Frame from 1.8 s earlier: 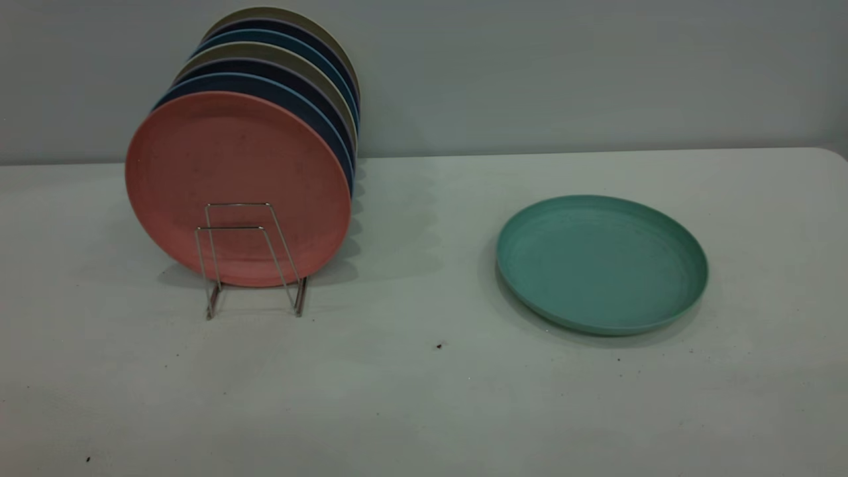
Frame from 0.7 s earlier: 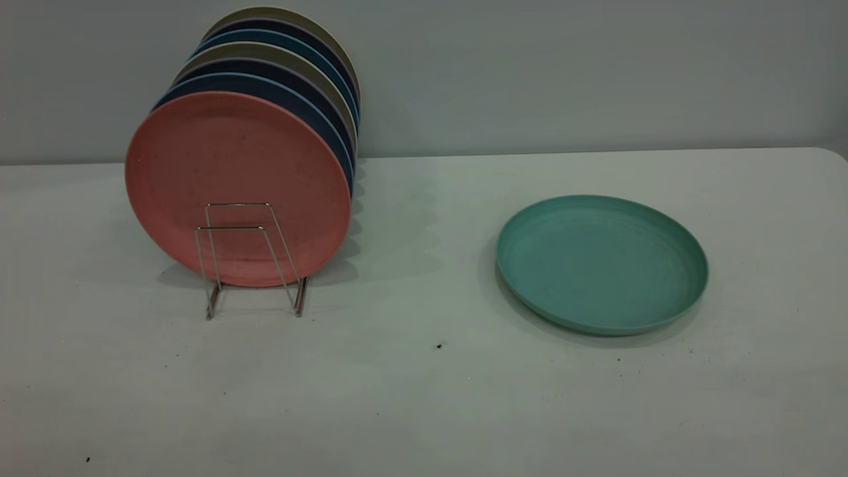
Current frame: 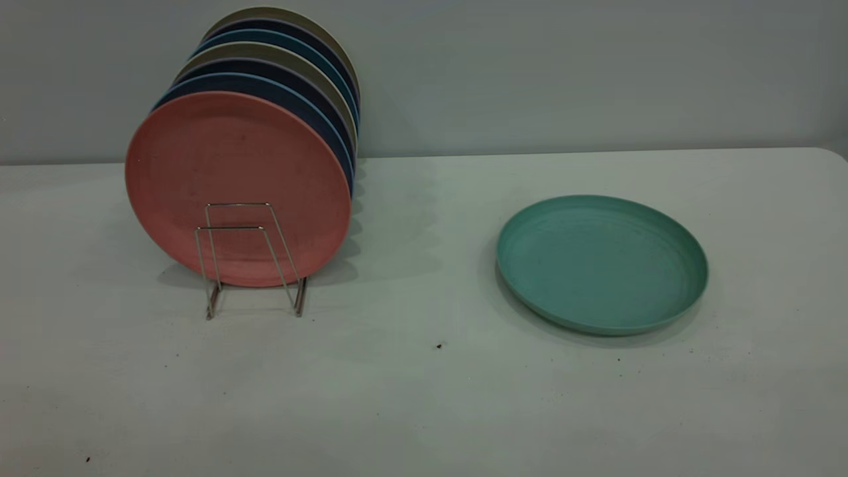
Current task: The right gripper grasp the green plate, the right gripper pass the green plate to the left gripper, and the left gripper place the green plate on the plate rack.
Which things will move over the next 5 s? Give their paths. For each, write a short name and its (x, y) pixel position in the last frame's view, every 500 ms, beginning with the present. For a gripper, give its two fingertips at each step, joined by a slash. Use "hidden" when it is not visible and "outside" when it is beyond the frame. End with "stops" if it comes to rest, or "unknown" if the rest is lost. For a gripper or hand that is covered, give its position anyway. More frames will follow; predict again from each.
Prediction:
green plate: (602, 265) (602, 265) (602, 265) (602, 265) (602, 265) (602, 265) (602, 265) (600, 267) (599, 269) (591, 267) (557, 251)
robot's left gripper: outside outside outside outside outside outside outside outside outside outside (32, 160)/(71, 128)
robot's right gripper: outside outside outside (774, 56)/(812, 81) (754, 236)/(788, 259) (732, 267)/(763, 291) (700, 264)/(729, 288) (685, 260)/(716, 281) (657, 269)/(684, 287) (681, 283)/(682, 283) (687, 215)/(688, 215)

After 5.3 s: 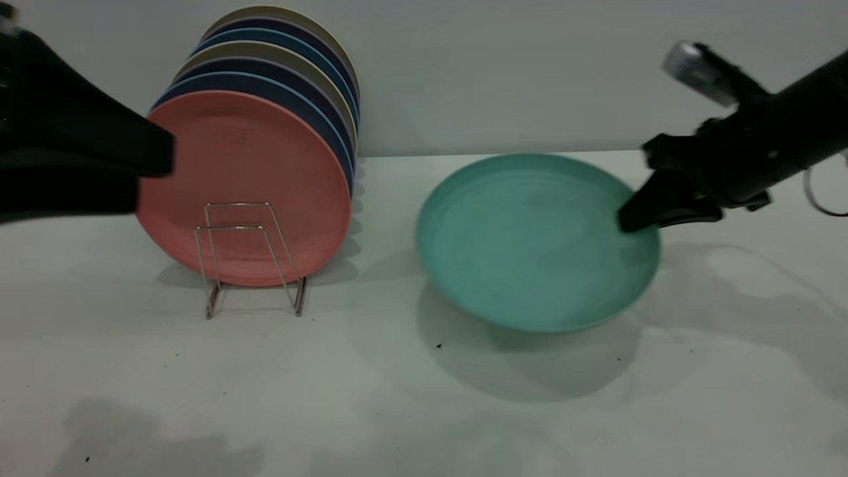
green plate: (538, 242) (476, 254) (423, 246) (347, 258) (272, 231) (263, 227) (241, 211) (176, 156) (143, 93) (177, 87) (199, 87)
robot's left gripper: (138, 195)/(171, 159) (198, 242)/(229, 208) (202, 229)/(233, 193) (203, 226)/(233, 190) (208, 217)/(227, 195) (209, 197)/(217, 188) (199, 183)/(208, 178) (157, 86)/(161, 93) (149, 15)/(146, 30) (191, 22)/(191, 36) (204, 18)/(205, 32)
robot's right gripper: (626, 225)/(627, 225) (562, 235)/(563, 235) (520, 213)/(521, 214) (457, 223)/(458, 223) (396, 194)/(400, 197) (387, 193)/(420, 214) (497, 201)/(526, 225) (634, 275)/(670, 282) (639, 277)/(676, 281) stops

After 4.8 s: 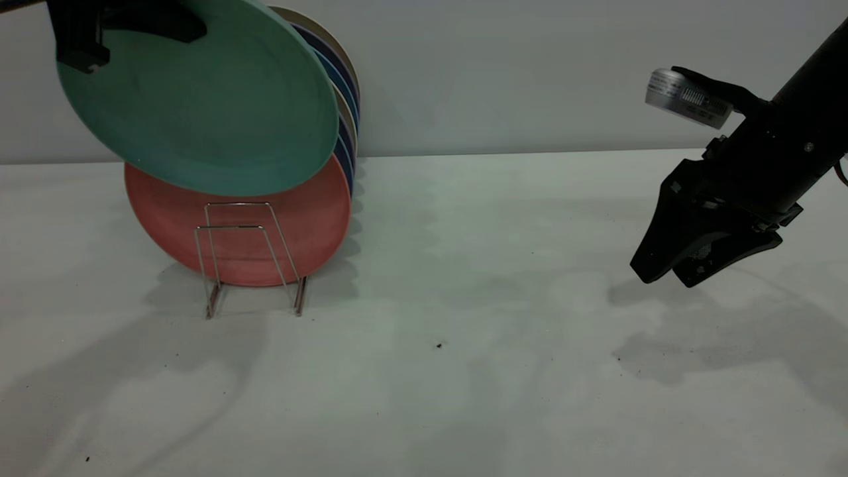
green plate: (197, 83) (201, 91) (209, 136) (211, 169) (213, 201) (215, 204) (225, 209) stops
robot's left gripper: (203, 16)/(203, 30) (206, 24)/(206, 38) (217, 69)/(216, 82) (222, 111)/(221, 123) (225, 139)/(224, 151) (226, 142)/(225, 155) (225, 124)/(223, 153) (221, 90)/(219, 121) (141, 117)/(137, 146) outside outside
robot's right gripper: (640, 275)/(677, 279) (640, 275)/(677, 279) (640, 275)/(677, 279) (642, 277)/(679, 280) (643, 277)/(679, 280) (643, 277)/(679, 280) (643, 277)/(680, 281) (644, 278)/(680, 281) (645, 279)/(683, 282) (757, 175)/(810, 162) outside

